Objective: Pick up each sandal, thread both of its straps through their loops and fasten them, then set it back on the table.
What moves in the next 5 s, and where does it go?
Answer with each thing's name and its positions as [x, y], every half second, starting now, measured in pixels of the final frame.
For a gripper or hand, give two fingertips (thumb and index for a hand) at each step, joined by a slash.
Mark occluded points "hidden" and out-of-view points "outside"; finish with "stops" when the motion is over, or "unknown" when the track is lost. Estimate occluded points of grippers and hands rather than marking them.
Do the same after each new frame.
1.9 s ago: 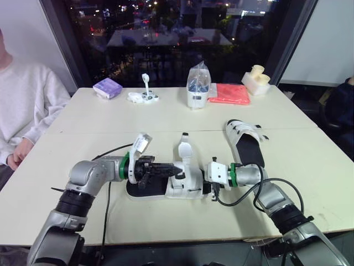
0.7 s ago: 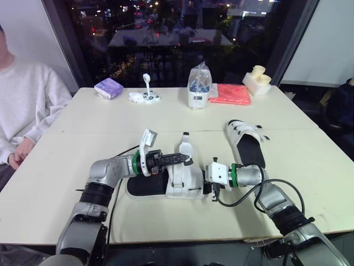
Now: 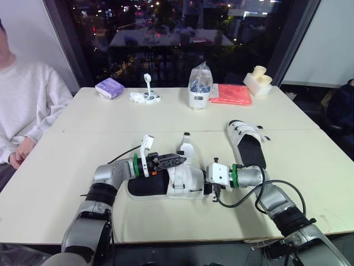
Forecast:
left gripper: [186, 159]/[185, 158] [186, 159]/[185, 158] [186, 153]/[184, 152] [182, 141]/[182, 140] [179, 140]/[178, 139] [180, 152]/[179, 151] [180, 160]/[171, 149] [173, 157]/[162, 145] [184, 150]/[176, 147] [201, 147]/[197, 146] [201, 134]/[199, 134]

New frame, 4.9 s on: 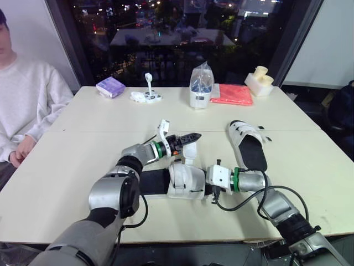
left gripper: [201, 135]/[199, 135] [201, 127]/[200, 127] [200, 132]/[199, 131] [197, 169]/[195, 165] [186, 179]/[187, 165] [174, 188]/[179, 165] [175, 200]/[177, 175] [184, 213]/[179, 191] [191, 211]/[187, 202] [197, 188]/[196, 187] [201, 168]/[200, 167]
hand on the left: [20, 162]/[18, 168] [20, 162]/[18, 168] [25, 155]/[18, 167] [28, 155]/[20, 167] [27, 156]/[19, 167] [25, 157]/[18, 168] [25, 157]/[18, 168] [26, 156]/[19, 168] [29, 155]/[21, 167] stops
hand on the right: [17, 150]/[18, 158] [17, 150]/[18, 158] [1, 122]/[0, 130] [8, 77]/[4, 71] [5, 74]/[3, 68] [3, 71]/[1, 66] outside outside [2, 71]/[0, 66] outside outside

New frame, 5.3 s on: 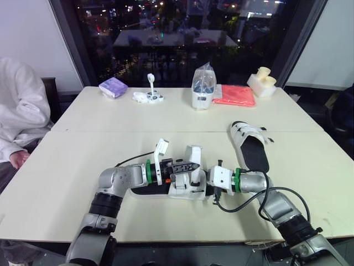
left gripper: [200, 166]/[199, 165] [201, 167]/[200, 166] [203, 168]/[202, 168] [204, 171]/[203, 170] [205, 176]/[204, 175] [205, 191]/[202, 183] [200, 206]/[195, 184] [196, 201]/[193, 183] [205, 177]/[204, 176] [201, 187]/[199, 178] [195, 200]/[192, 182]
hand on the left: [29, 155]/[22, 166] [30, 154]/[23, 165] [30, 154]/[24, 164] [30, 154]/[24, 164] [22, 163]/[16, 170] [10, 175]/[6, 178] outside outside outside outside outside

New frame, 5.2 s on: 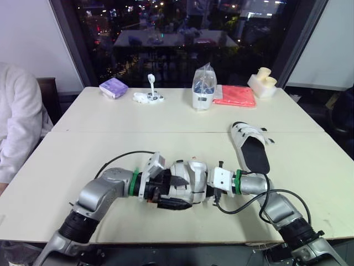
left gripper: [192, 206]/[189, 183] [195, 221]/[191, 195] [203, 220]/[197, 194] [204, 213]/[200, 199] [202, 209]/[201, 208] [196, 201]/[195, 199] [194, 187]/[192, 186] [198, 174]/[197, 173] [198, 170]/[197, 169] [202, 157]/[200, 156] [204, 155]/[198, 151]

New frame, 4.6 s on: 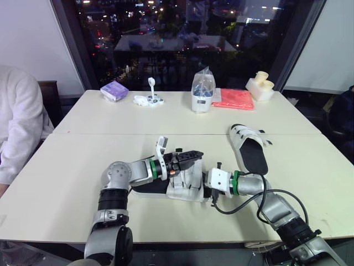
white and black sandal: [173, 182] [173, 183] [172, 183] [172, 183] [172, 183] [172, 183] [172, 183] [172, 183] [174, 184] [178, 183] [180, 183]
left gripper: [204, 154]/[201, 154] [204, 155]/[198, 150] [205, 155]/[194, 147] [206, 161]/[199, 152] [202, 157]/[200, 155] [196, 151]/[195, 150] [192, 162]/[188, 152] [185, 162]/[180, 148] [178, 145]/[173, 129] [174, 171]/[176, 149] [186, 181]/[190, 165]
right gripper: [185, 186]/[185, 184] [185, 186]/[185, 184] [184, 187]/[184, 185] [184, 187]/[184, 185] [184, 187]/[184, 185] [184, 187]/[184, 185] [184, 187]/[184, 185] [184, 187]/[184, 185] [193, 188]/[193, 186] [219, 190]/[219, 188] [228, 182]/[228, 180]

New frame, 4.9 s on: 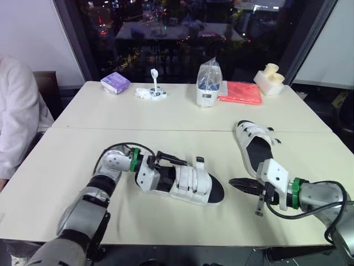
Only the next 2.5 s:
white and black sandal: [179, 183] [186, 183] [176, 155] [161, 141] [158, 140] [158, 140]
left gripper: [183, 182]/[188, 163] [199, 178]/[201, 173] [188, 144]/[188, 141] [168, 125]/[164, 122] [167, 131]/[158, 125] [171, 143]/[157, 131]
right gripper: [228, 182]/[229, 181] [226, 180]/[226, 179] [227, 180]/[227, 178] [224, 179]/[224, 177] [221, 179]/[222, 177] [219, 178]/[220, 177]

